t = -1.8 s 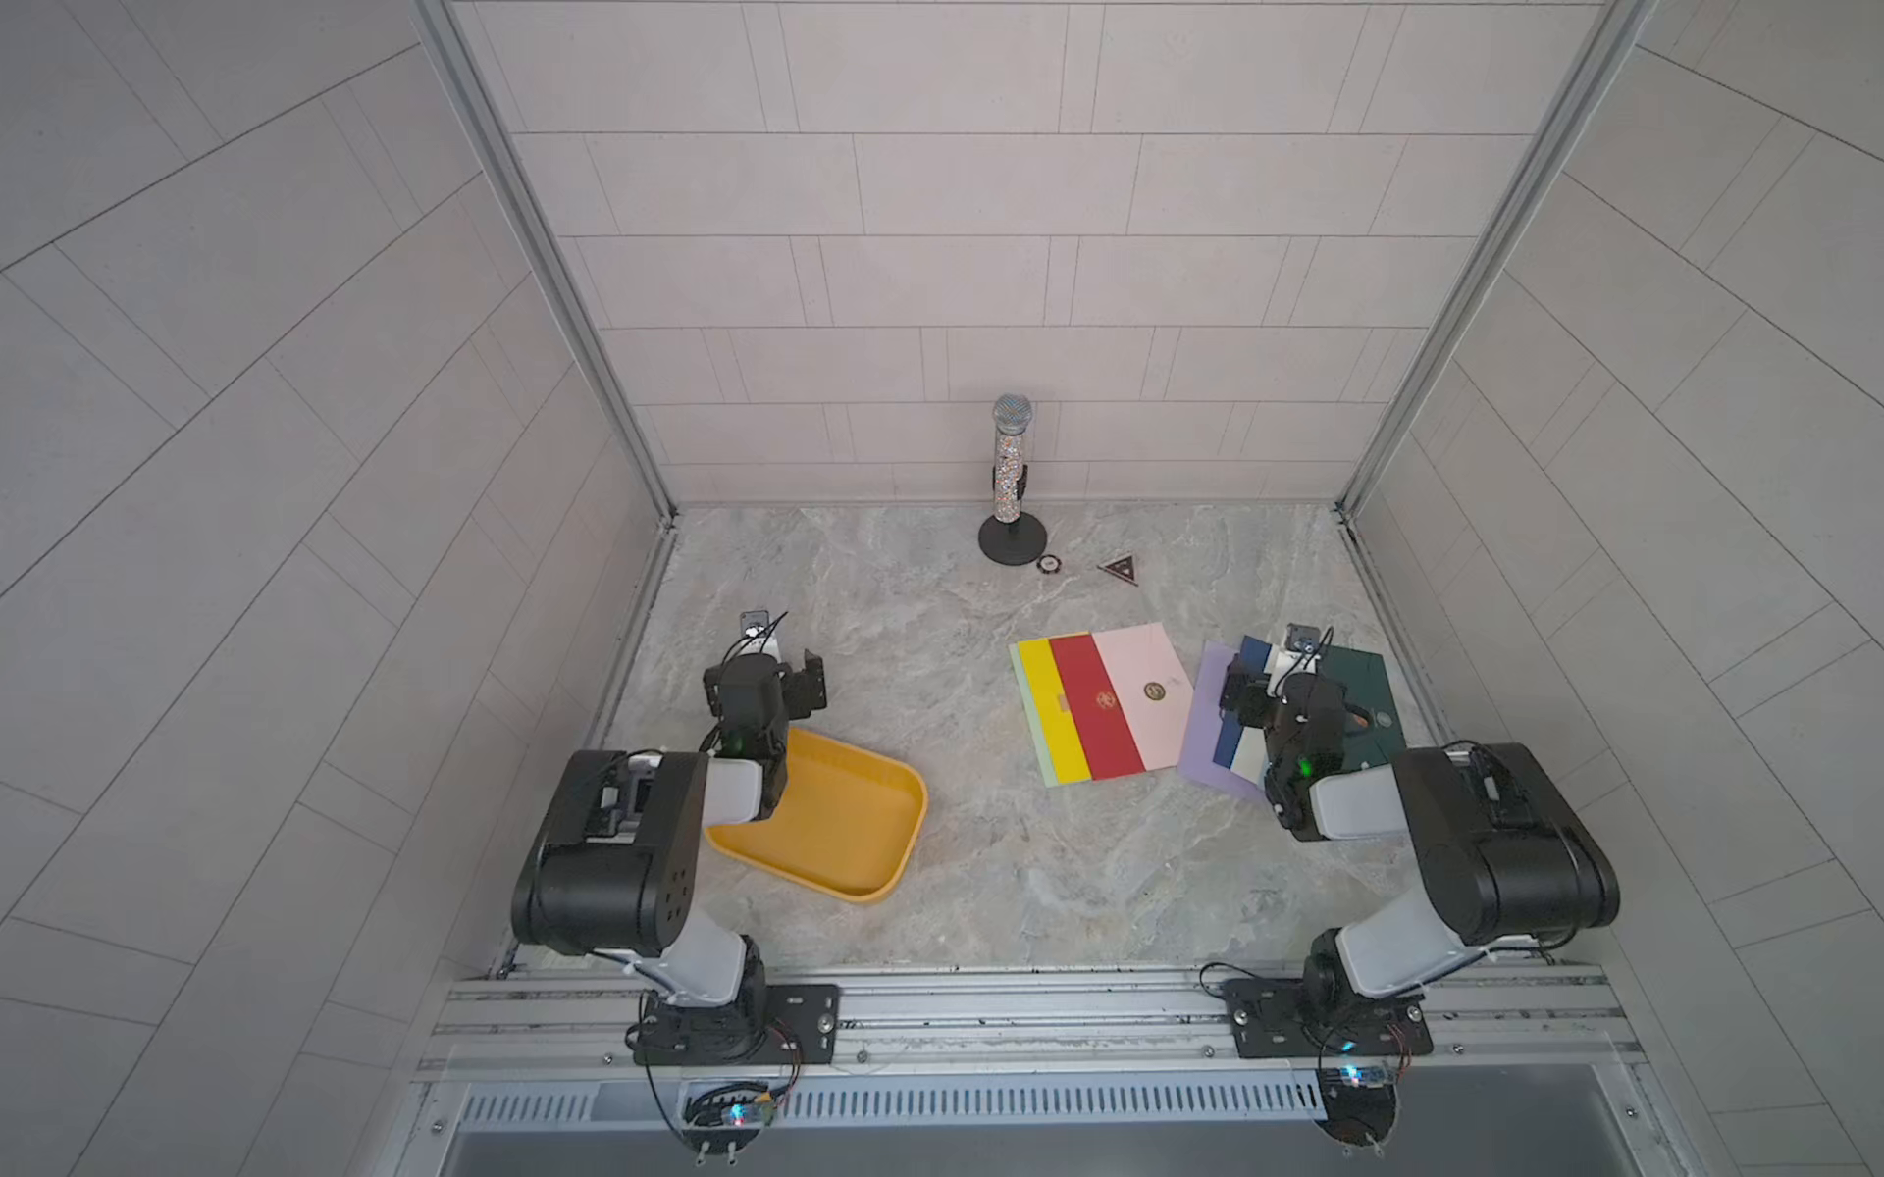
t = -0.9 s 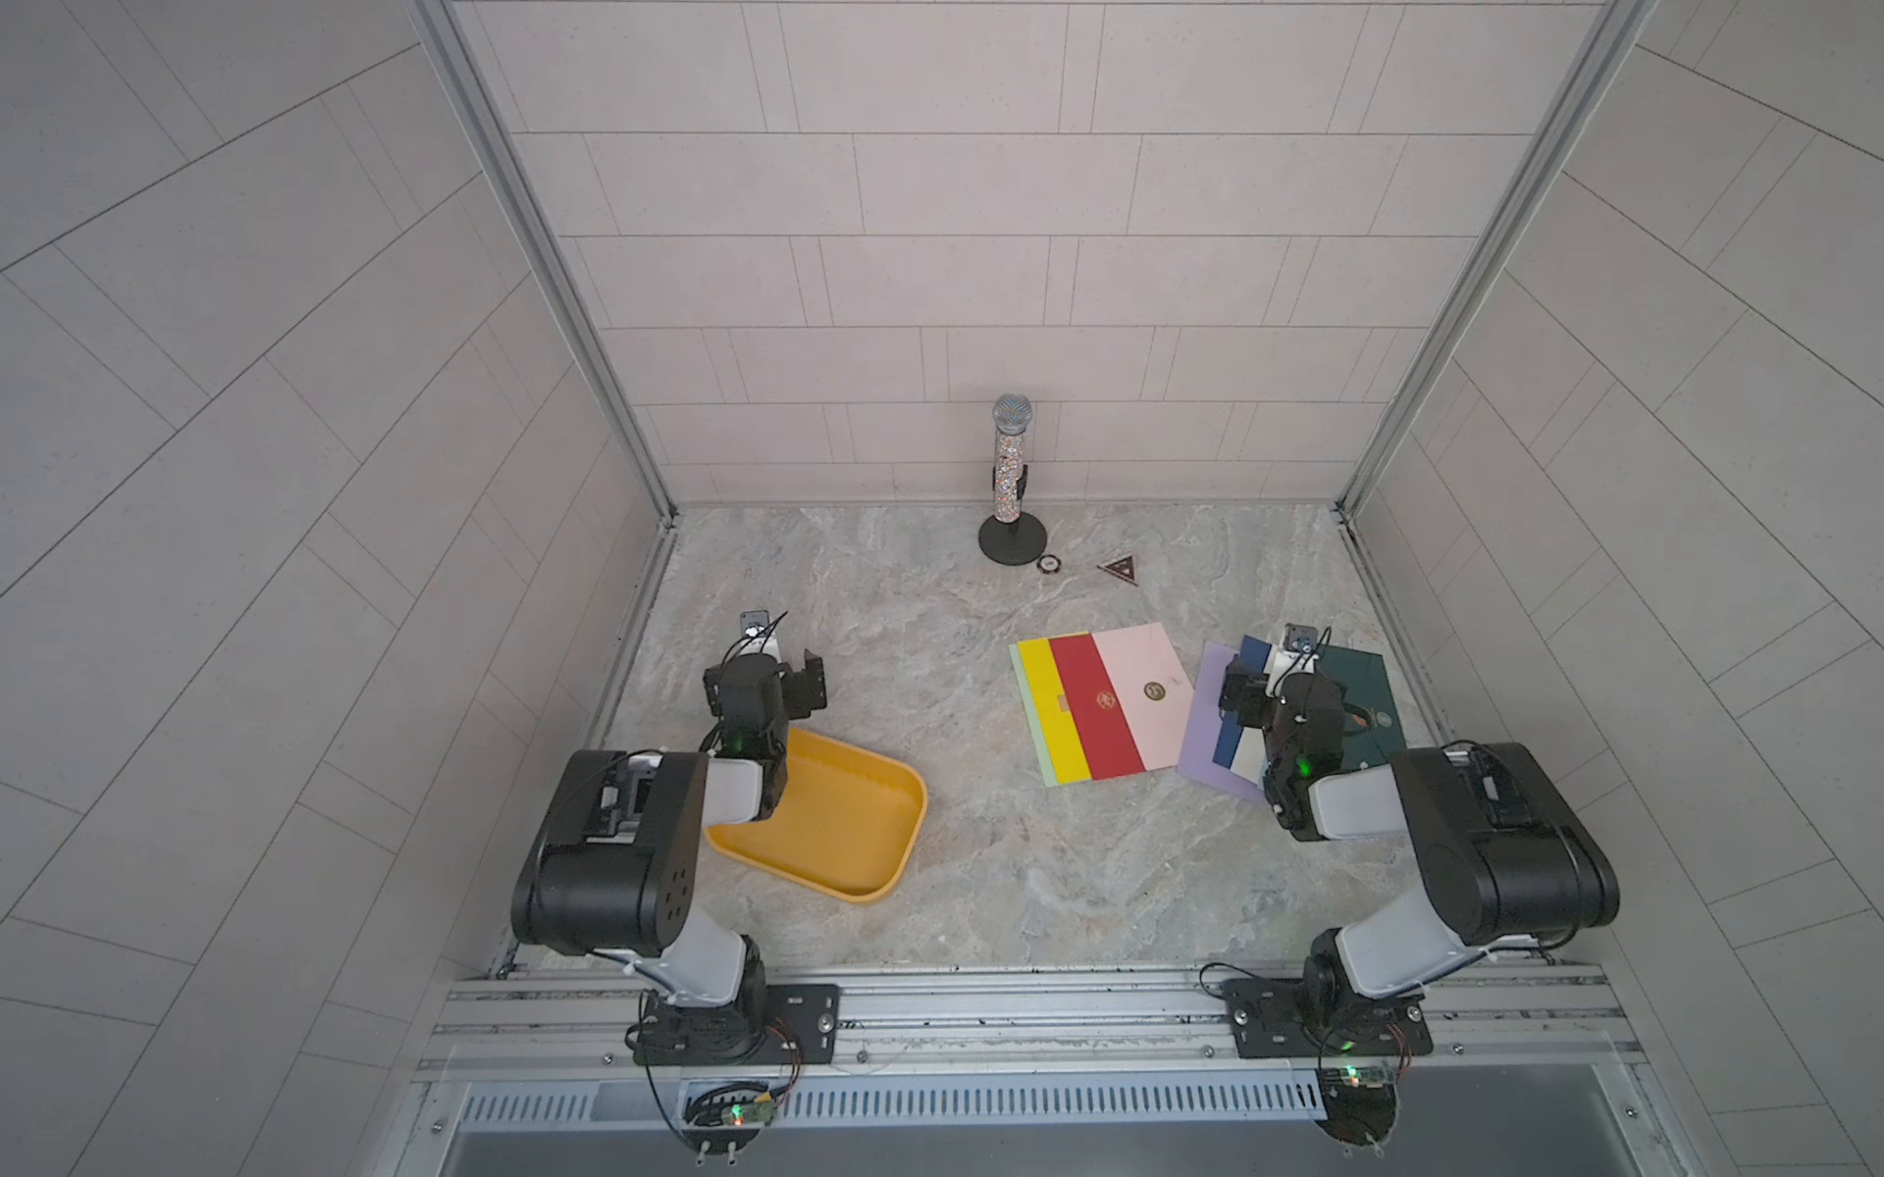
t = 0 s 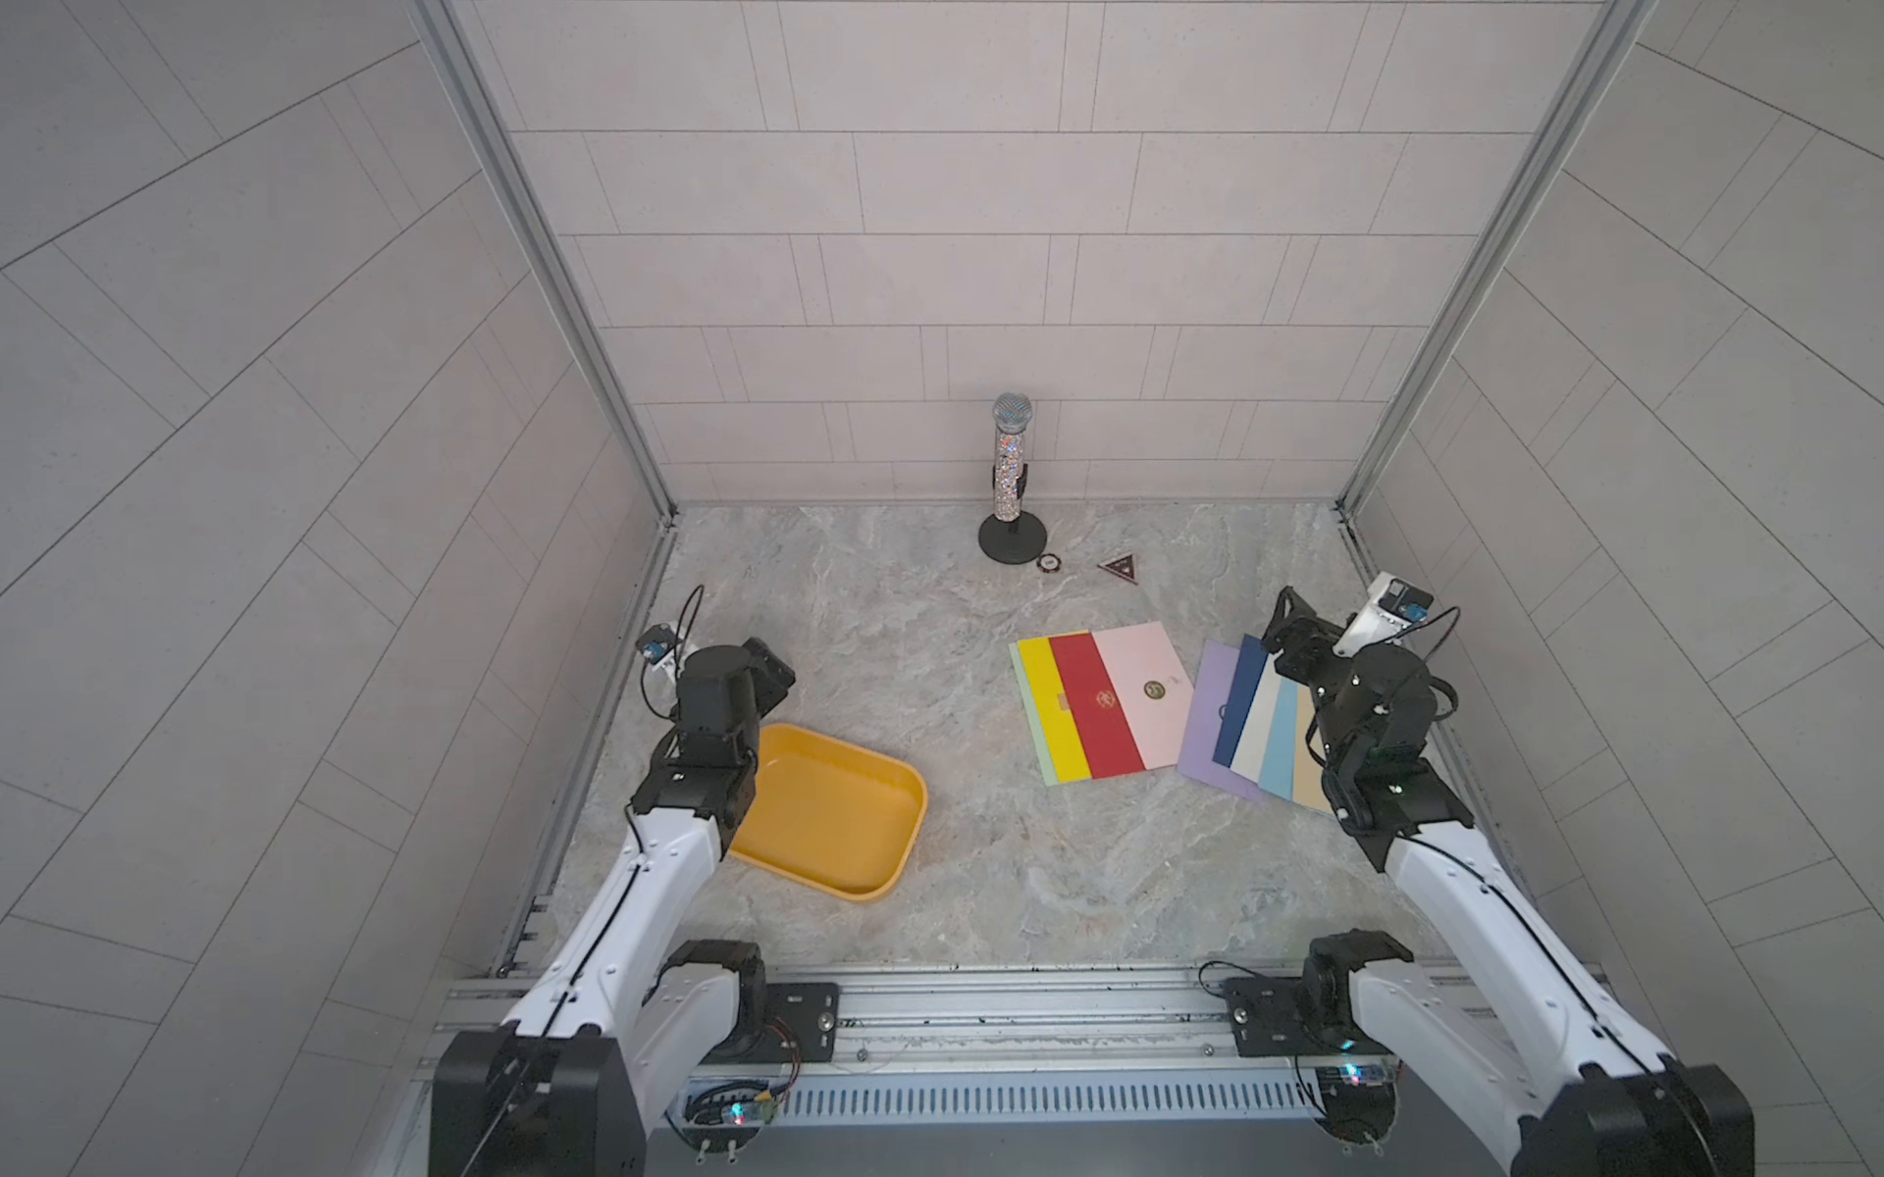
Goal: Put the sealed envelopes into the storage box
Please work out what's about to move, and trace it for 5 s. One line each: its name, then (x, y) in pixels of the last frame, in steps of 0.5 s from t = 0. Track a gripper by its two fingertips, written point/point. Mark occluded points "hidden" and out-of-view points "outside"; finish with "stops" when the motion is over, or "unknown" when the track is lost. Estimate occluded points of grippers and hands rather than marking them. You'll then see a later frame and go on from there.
orange-yellow storage box: (818, 812) (818, 812) (818, 812) (844, 773) (881, 713) stops
pink envelope: (1148, 694) (1148, 694) (1148, 694) (1148, 694) (1148, 694) (1148, 694) (1148, 700) (1147, 714) (1146, 727) (1127, 777) (1113, 824)
red envelope: (1104, 703) (1104, 703) (1104, 703) (1104, 703) (1104, 703) (1104, 703) (1102, 710) (1097, 725) (1092, 741) (1071, 794) (1051, 830)
yellow envelope: (1074, 706) (1074, 706) (1074, 706) (1074, 706) (1074, 706) (1074, 706) (1072, 714) (1068, 732) (1063, 751) (1045, 806) (1022, 833)
light green envelope: (1066, 709) (1066, 709) (1066, 709) (1066, 709) (1066, 709) (1066, 709) (1064, 717) (1059, 735) (1054, 754) (1036, 809) (1013, 833)
left gripper: (715, 659)/(768, 647) (836, 739)/(871, 771) (888, 786)/(912, 804) (941, 774)/(959, 783) (971, 707)/(992, 716) (967, 726)/(981, 752) (967, 769)/(964, 819) (962, 777)/(959, 829) (957, 786)/(954, 839) (951, 794)/(948, 847) (954, 806)/(954, 859)
right gripper: (1272, 627)/(1292, 594) (1251, 753)/(1251, 706) (1251, 768)/(1251, 719) (1250, 777)/(1250, 727) (1241, 776)/(1241, 728) (1196, 740)/(1196, 698) (1133, 697)/(1132, 659) (1101, 717)/(1098, 679) (1070, 738)/(1065, 700) (1033, 794)/(1027, 753) (1069, 792)/(1069, 744)

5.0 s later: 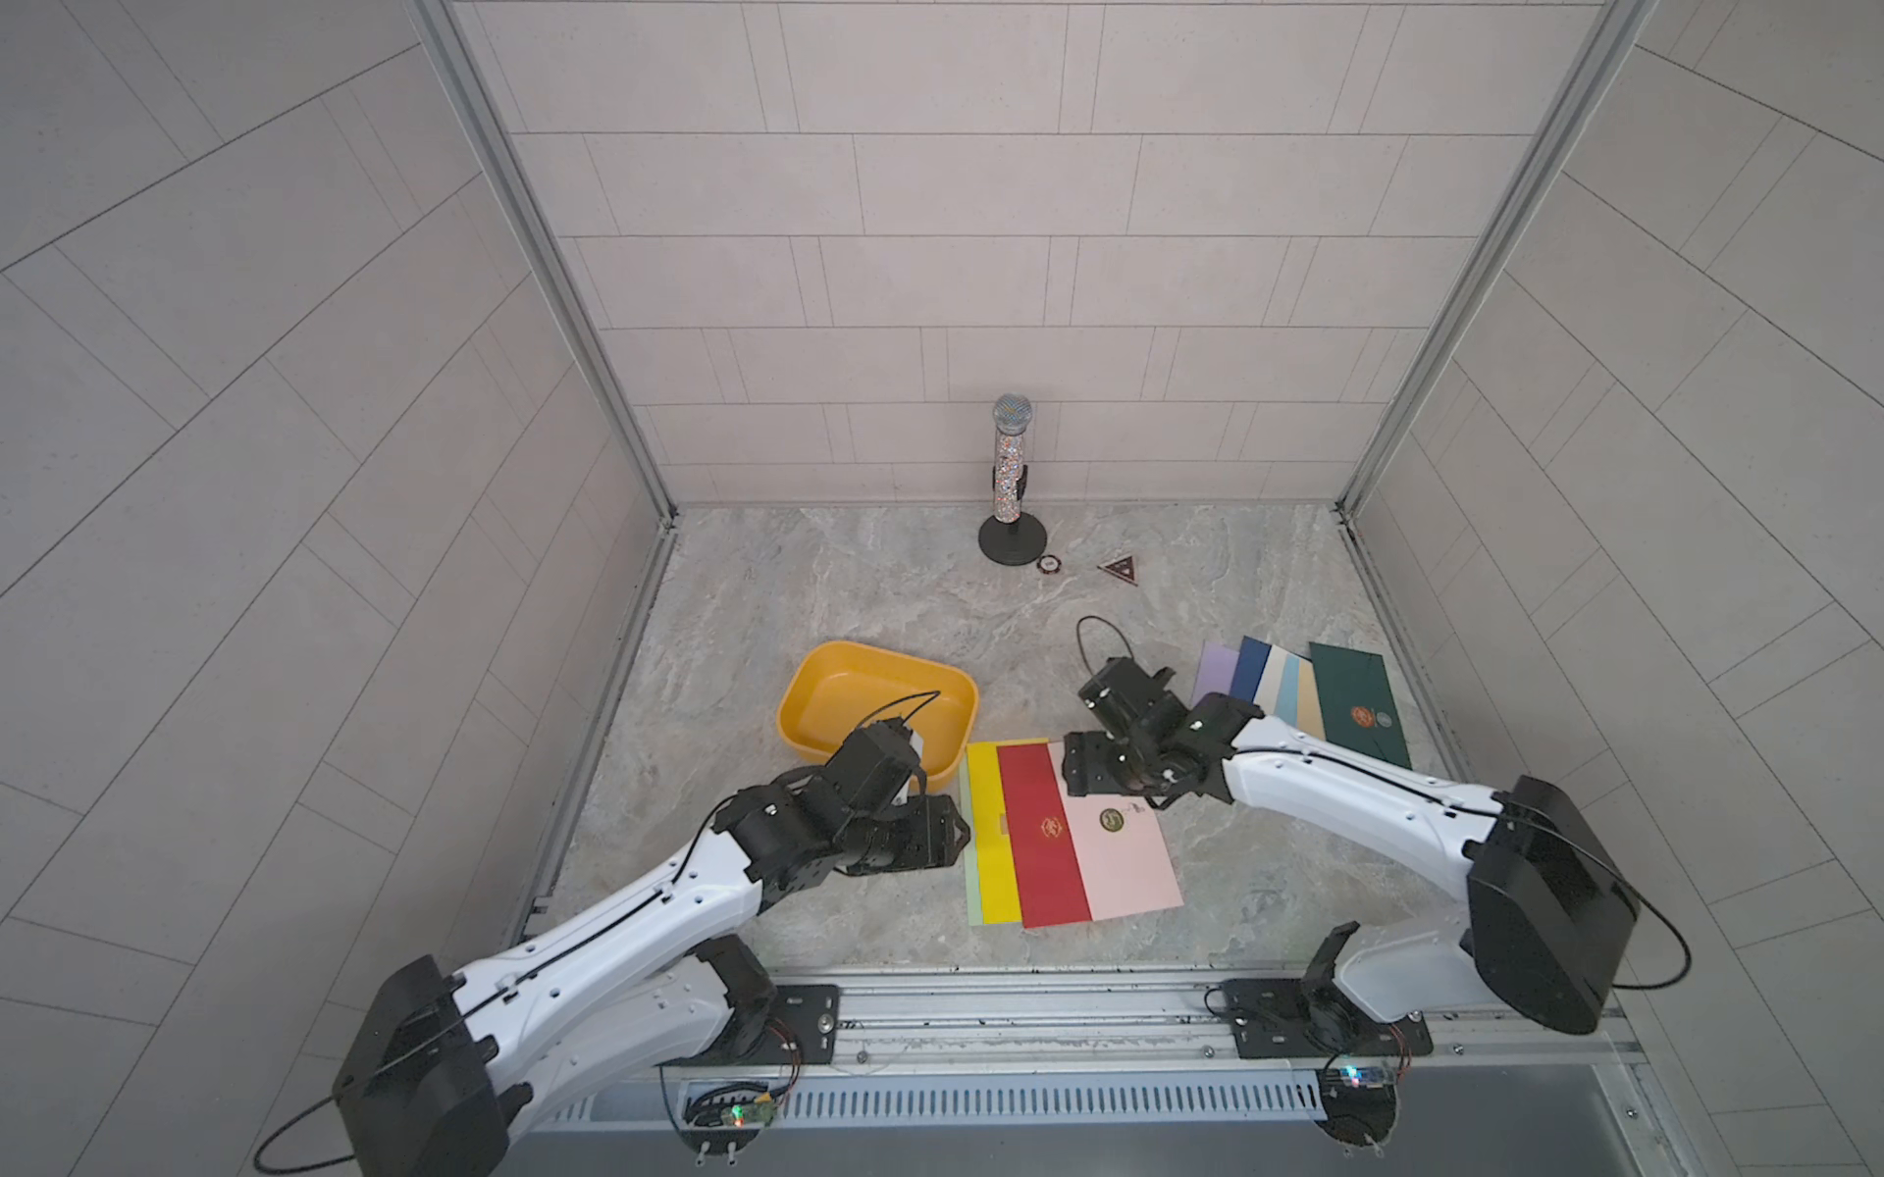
pink envelope: (1113, 824) (1113, 824) (1116, 827) (1120, 826) (1125, 812) (1133, 774) (1063, 668) (995, 684) (926, 700) (907, 712) (907, 710)
red envelope: (1051, 830) (1051, 830) (1067, 830) stops
left gripper: (954, 806)/(954, 859) (1083, 800)/(1080, 850) (1100, 807)/(1097, 849) (1113, 812)/(1110, 847) (1116, 809)/(1113, 844) (1069, 800)/(1066, 842) (913, 742)/(910, 786) (895, 750)/(892, 795) (878, 758)/(875, 804) stops
right gripper: (1069, 792)/(1069, 744) (1136, 797)/(1145, 765) (1127, 797)/(1132, 775) (1120, 797)/(1123, 783) (1130, 803)/(1130, 792) (1145, 777)/(1148, 768) (1077, 677)/(1080, 668) (1001, 685)/(1007, 680) (925, 693)/(933, 692) (899, 708)/(908, 708) (900, 693)/(930, 704)

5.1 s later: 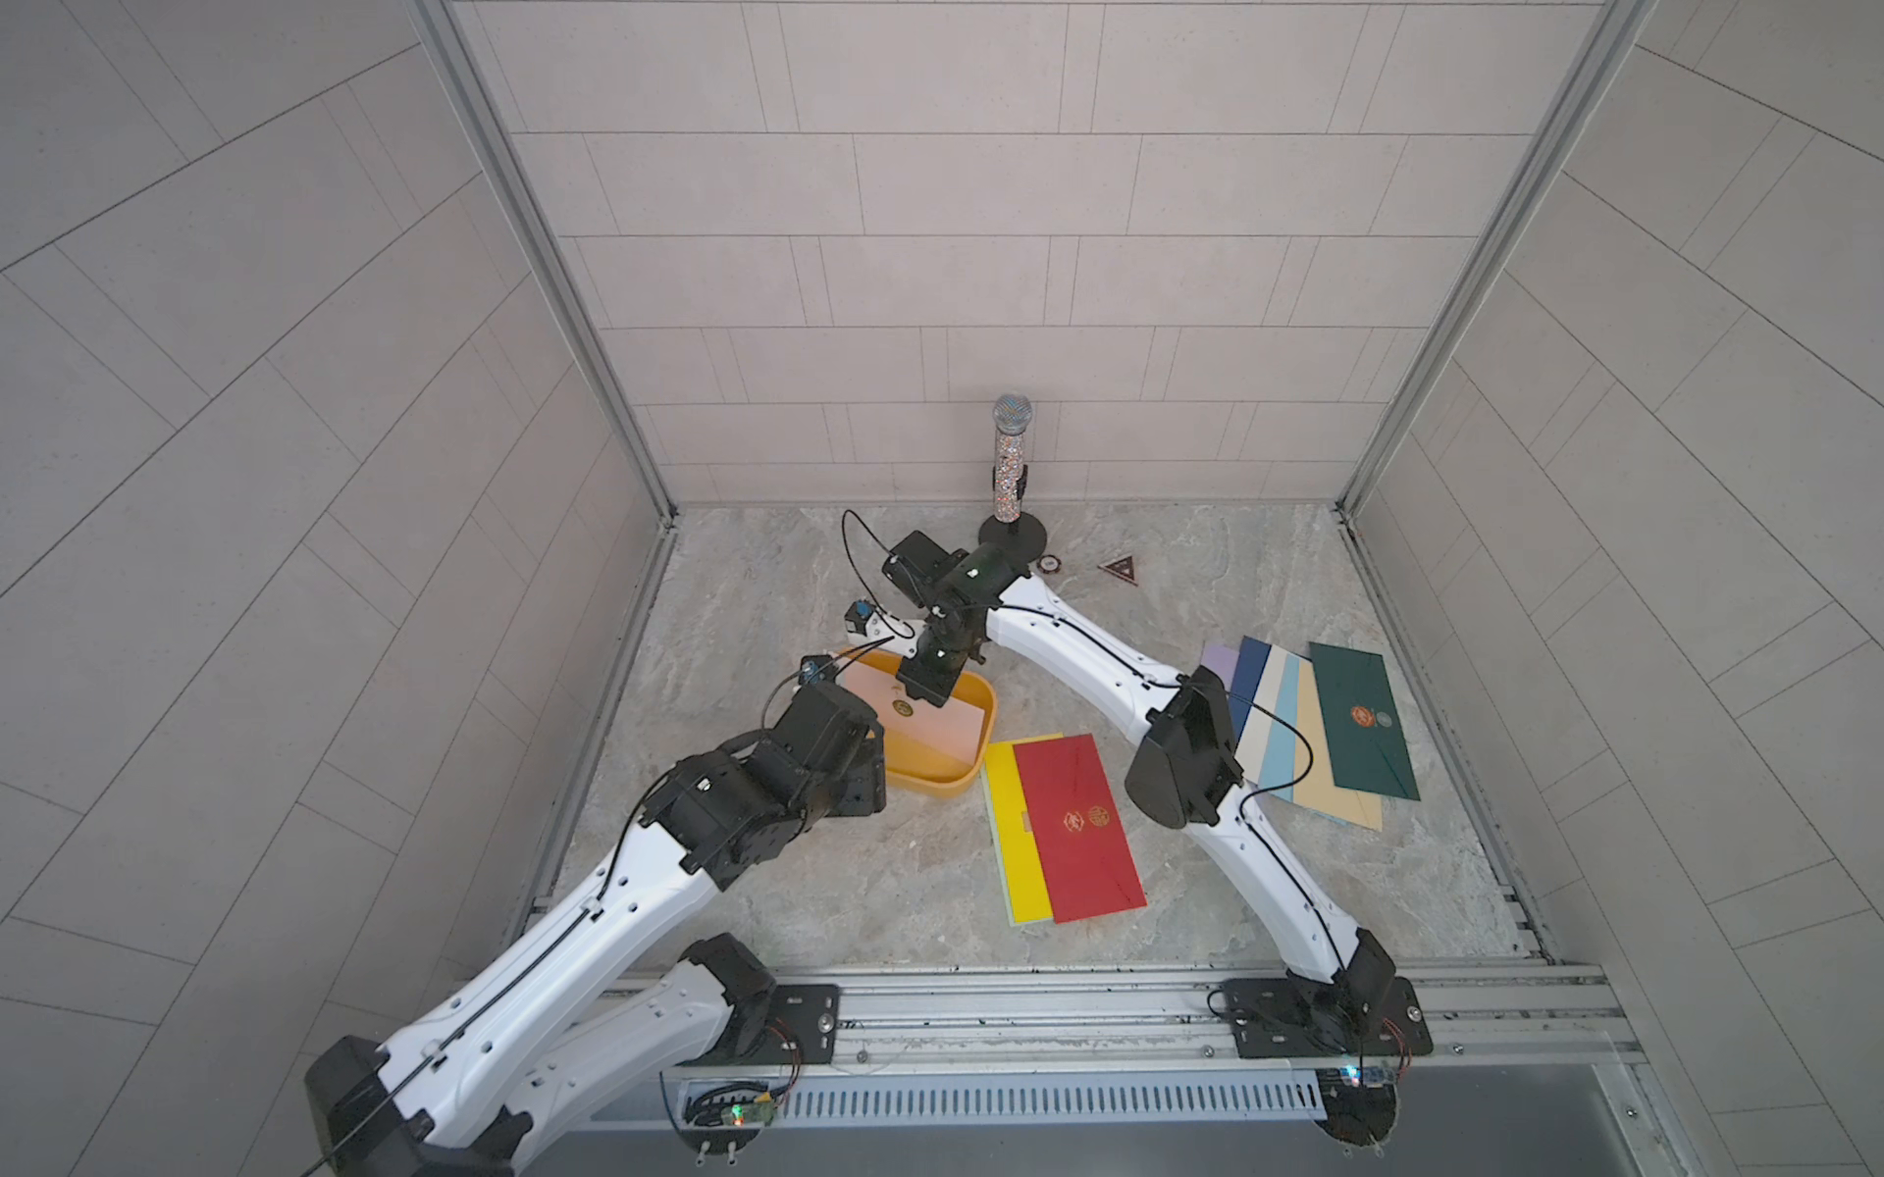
left gripper: (877, 759)/(874, 806) (879, 761)/(876, 808) (876, 762)/(874, 810) (866, 762)/(867, 813) (859, 762)/(862, 815) (859, 762)/(862, 815) (859, 762)/(862, 815) (859, 762)/(862, 815) (859, 762)/(862, 815) (866, 762)/(866, 815) (974, 806)/(969, 859)
right gripper: (901, 689)/(936, 703) (906, 650)/(942, 668) (905, 628)/(937, 646) (893, 631)/(916, 641) (871, 637)/(888, 642) (860, 651)/(875, 654) (863, 642)/(878, 647) (868, 644)/(883, 647) (848, 650)/(866, 653) (901, 627)/(924, 639) (1133, 765)/(1133, 733)

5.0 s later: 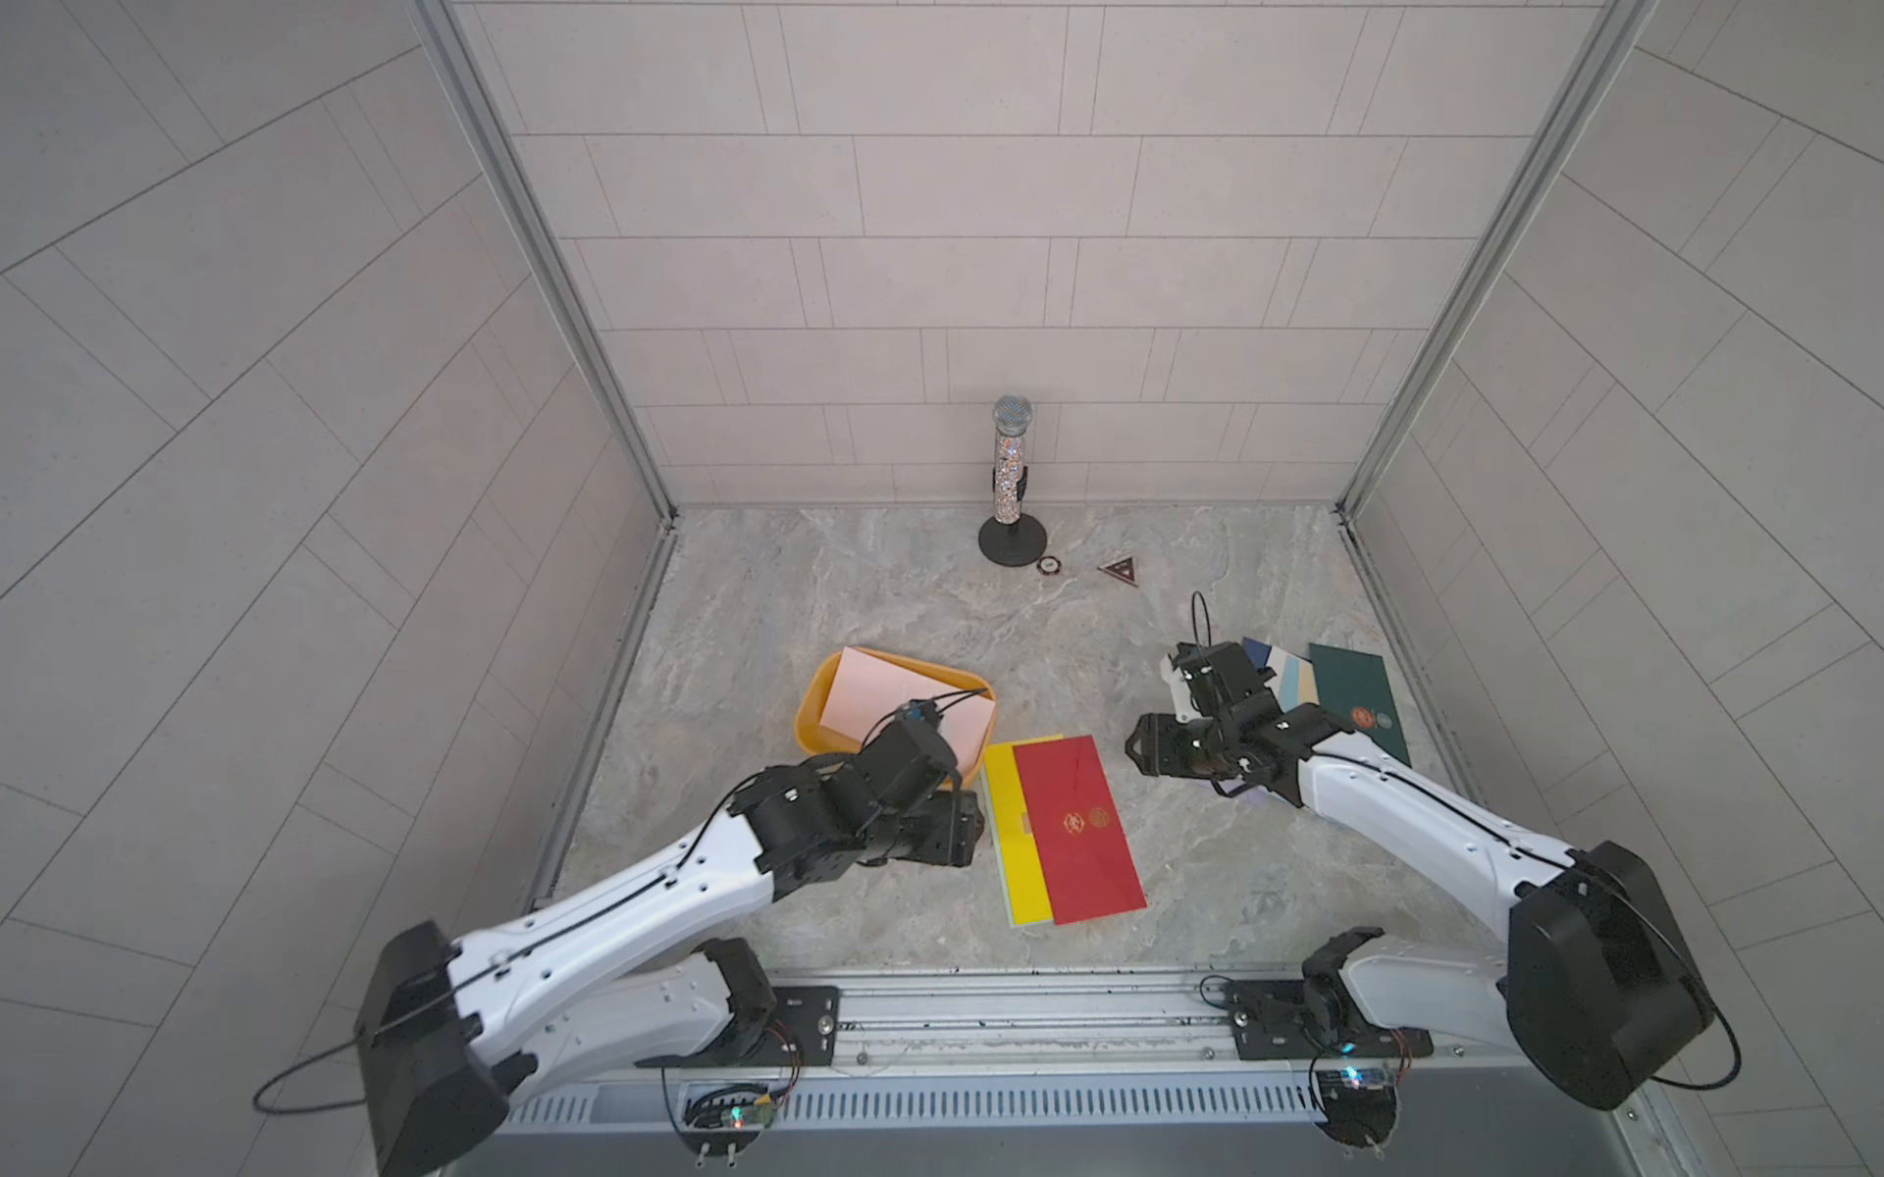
red envelope: (1077, 827) (1085, 822) (1092, 818) (1087, 808) (1095, 815) (1095, 806) (1098, 805) (1103, 791) (1087, 730) (956, 671) (918, 676)
yellow envelope: (1048, 830) (1054, 825) (1060, 821) (1072, 811) (1074, 803) hidden hidden (1077, 800) stops
left gripper: (974, 806)/(969, 859) (1027, 811)/(1022, 859) (1080, 815)/(1074, 859) (1090, 813)/(1084, 849) (1095, 809)/(1089, 844) (1095, 809)/(1089, 844) (1098, 808)/(1092, 843) (1095, 802)/(1089, 839) (1042, 783)/(1033, 830) (895, 771)/(884, 830) (856, 770)/(847, 834)
right gripper: (1133, 765)/(1133, 733) (1119, 783)/(1123, 759) (1104, 800)/(1113, 786) (1094, 788)/(1100, 776) (1116, 803)/(1122, 792) (1116, 792)/(1122, 783) (1117, 795)/(1122, 786) (1121, 787)/(1124, 779) (1103, 734)/(1107, 726) (966, 664)/(974, 660) (927, 664)/(936, 664)

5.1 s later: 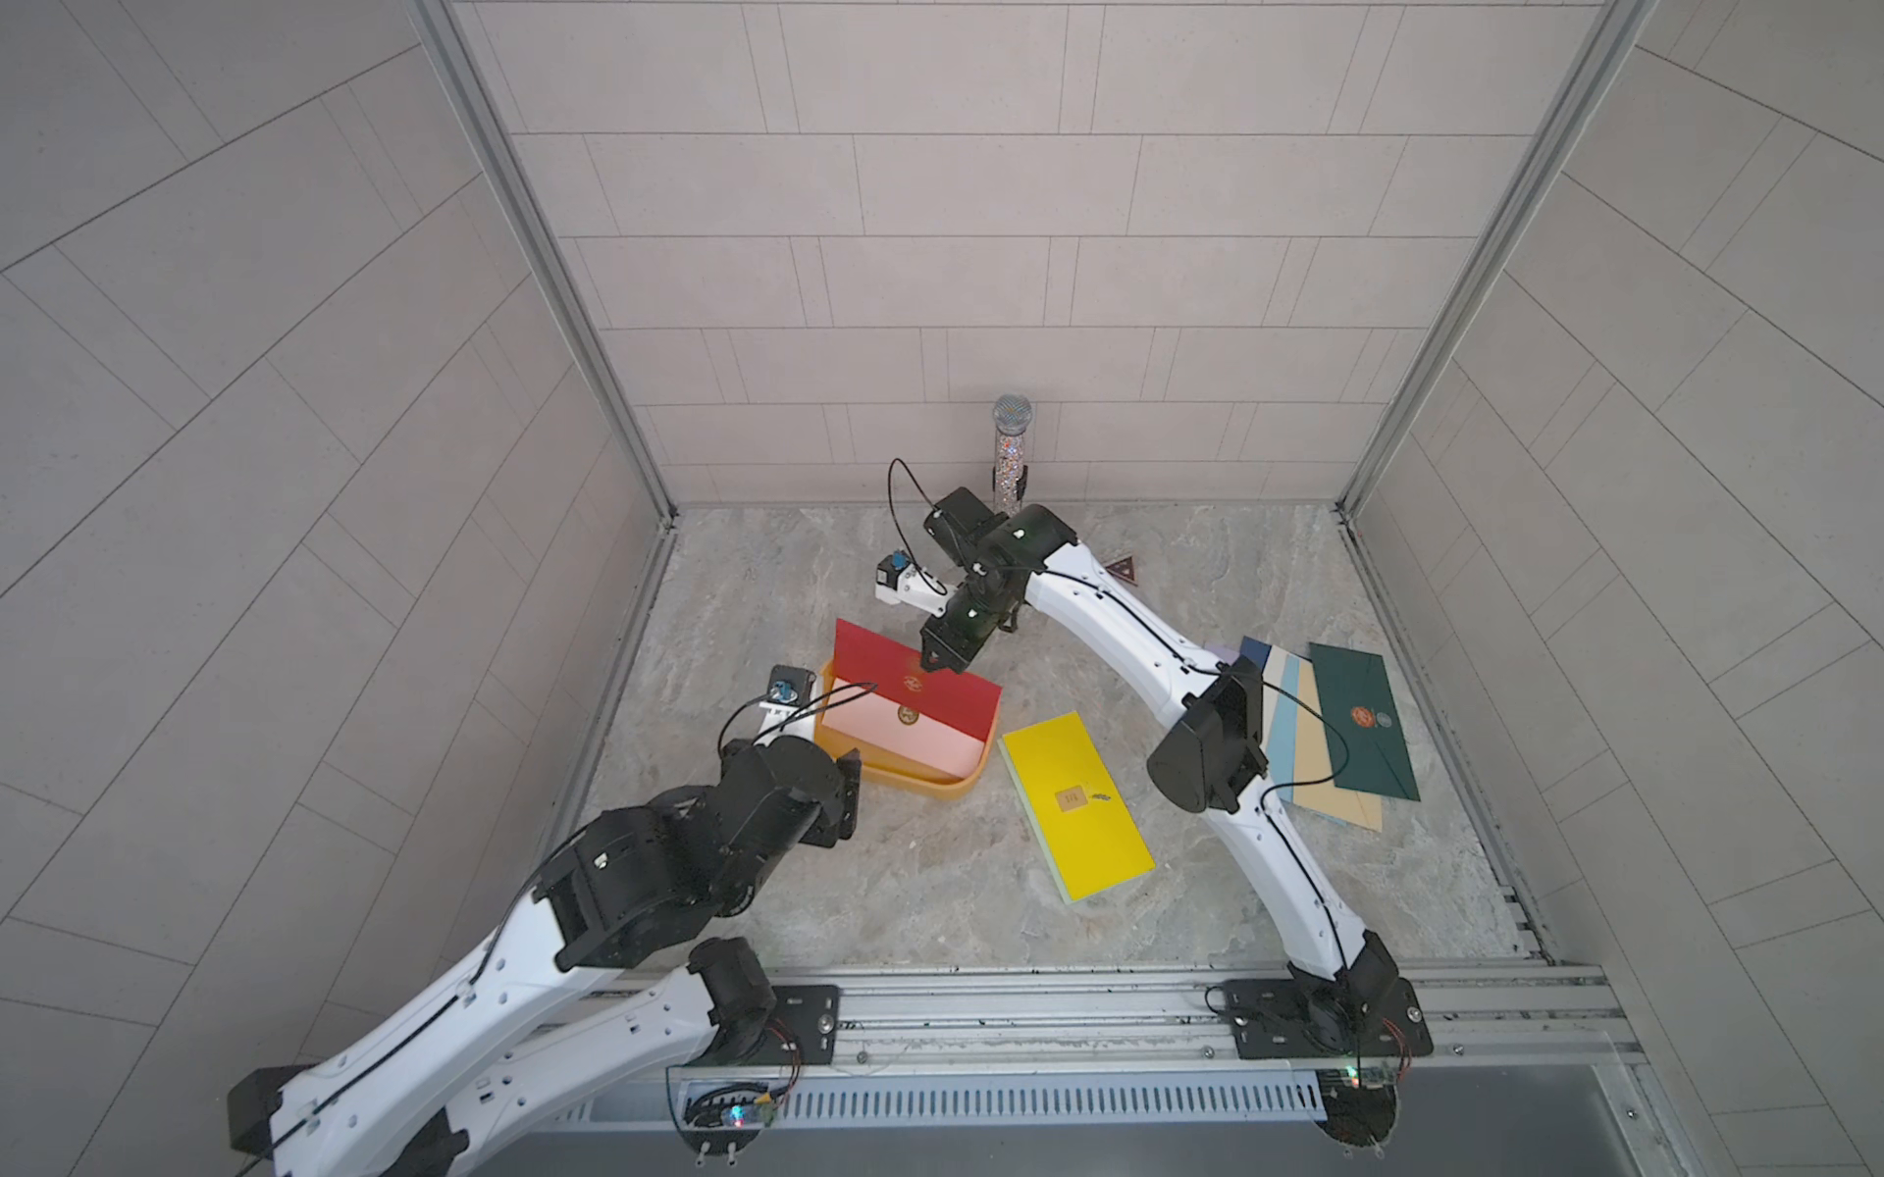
yellow envelope: (1077, 800) (1077, 800) (1077, 800) (1077, 800) (1077, 800) (1073, 800) (1071, 799) (1071, 794) (1080, 794) (1104, 739) (1013, 667)
left gripper: (854, 771)/(845, 836) (854, 771)/(845, 836) (931, 793)/(920, 851) (1009, 815)/(996, 867) (1072, 831)/(1058, 877) (1077, 821)/(1065, 862) (1080, 815)/(1069, 853) (1080, 815)/(1069, 853) (1083, 815)/(1071, 853) (1051, 792)/(1042, 839) (896, 767)/(890, 814)
right gripper: (924, 668)/(933, 668) (915, 680)/(933, 686) (985, 720)/(999, 718) (1054, 760)/(1066, 751) (1109, 791)/(1117, 776) (1102, 788)/(1109, 775) (1098, 784)/(1104, 773) (1098, 780)/(1104, 771) (1095, 797)/(1101, 789) (1113, 744)/(1116, 736) (1022, 673)/(1027, 667)

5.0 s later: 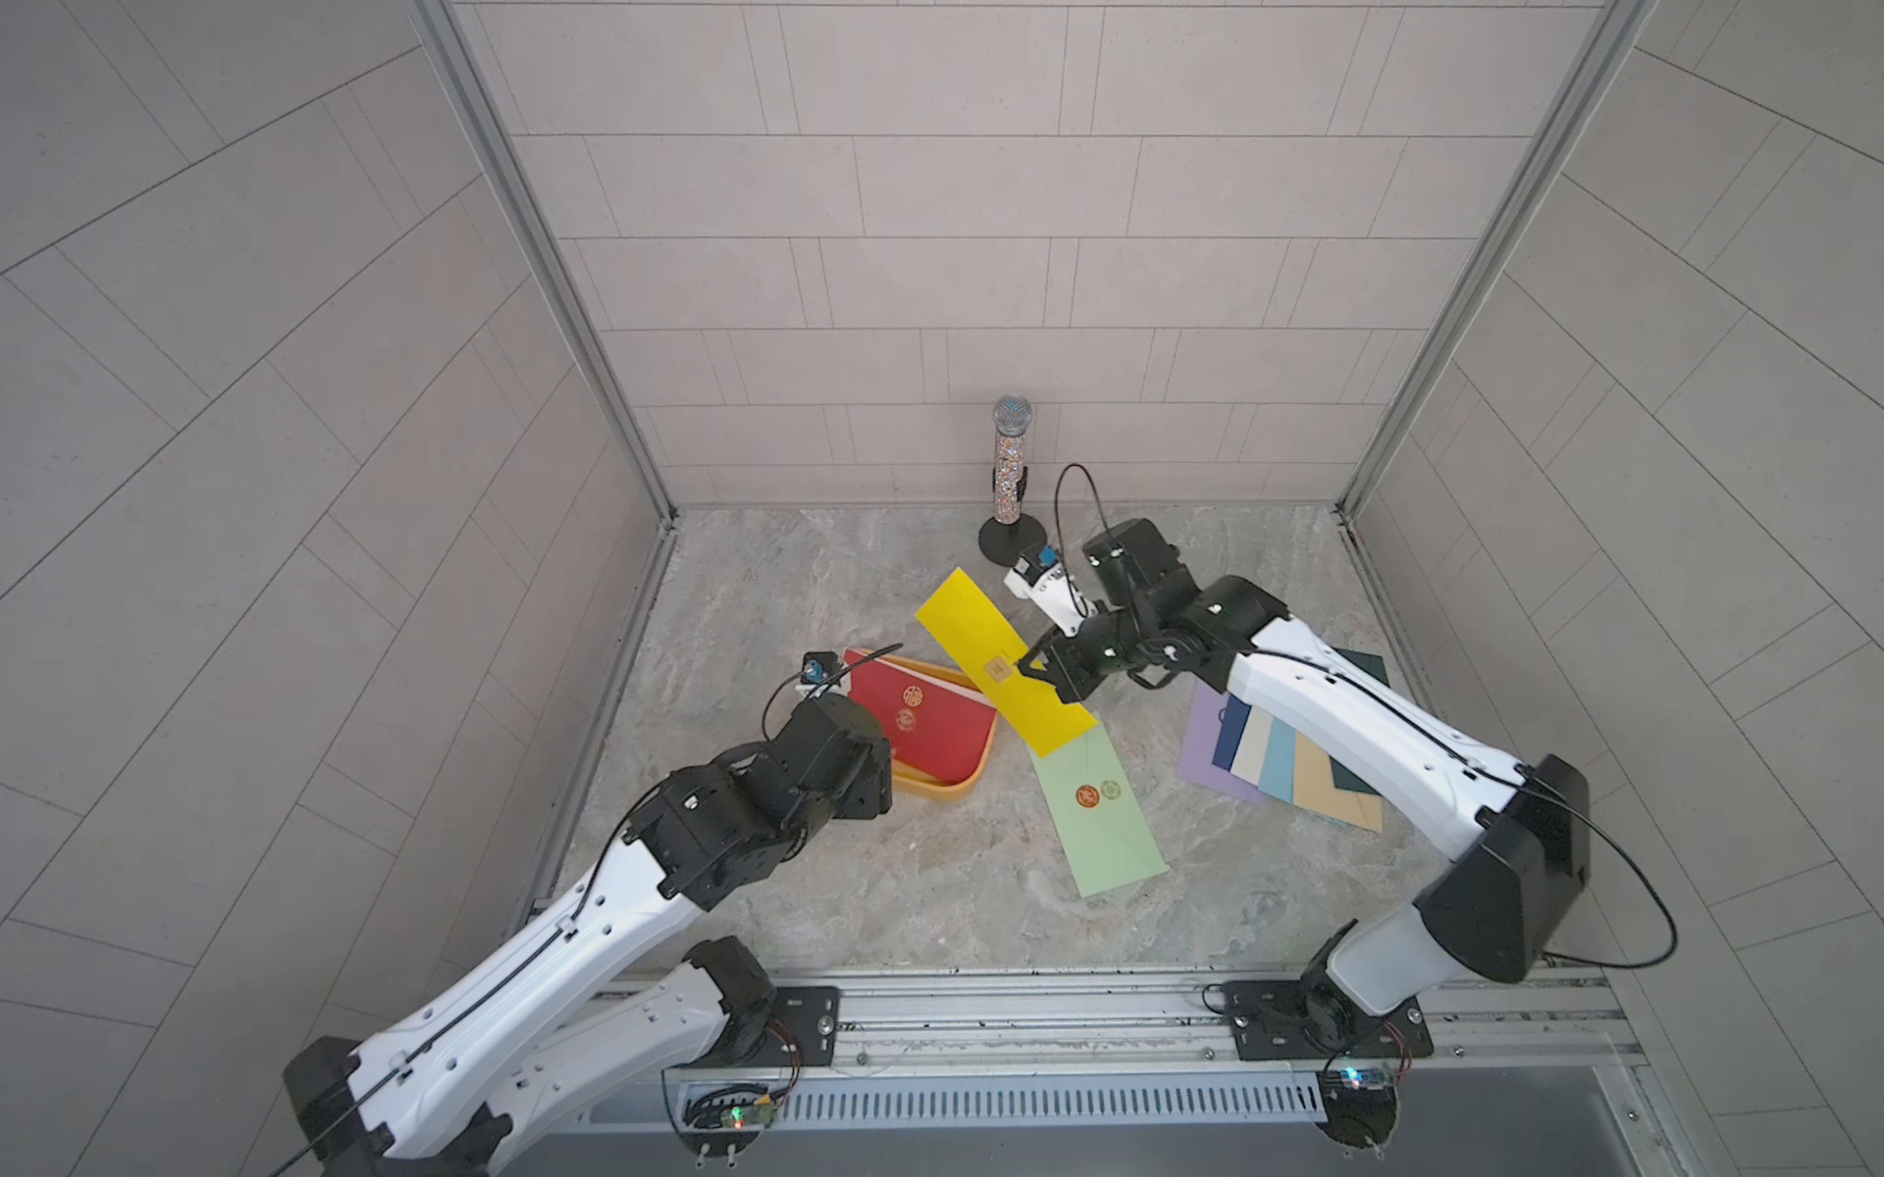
yellow envelope: (1007, 662) (943, 673) (920, 693) (919, 718) stops
light green envelope: (1092, 800) (1092, 800) (1092, 800) (1092, 800) (1092, 800) (1092, 800) (1072, 814) (1057, 850) stops
left gripper: (886, 765)/(880, 812) (877, 767)/(869, 821) (874, 768)/(866, 824) (874, 768)/(866, 824) (882, 768)/(876, 824) (906, 788)/(900, 842) (923, 817)/(915, 870) (941, 829)/(936, 882) (990, 847)/(987, 898) (1038, 836)/(1033, 878) (1063, 830)/(1057, 868)
right gripper: (1016, 668)/(1022, 662) (949, 672)/(958, 671) (927, 679)/(943, 681) (927, 687)/(952, 693) (1029, 676)/(1056, 697) (1088, 760)/(1102, 743) (1071, 804)/(1080, 790) (1074, 846)/(1082, 832) (1100, 839)/(1106, 819) (1085, 828)/(1093, 814) (1074, 824)/(1080, 812)

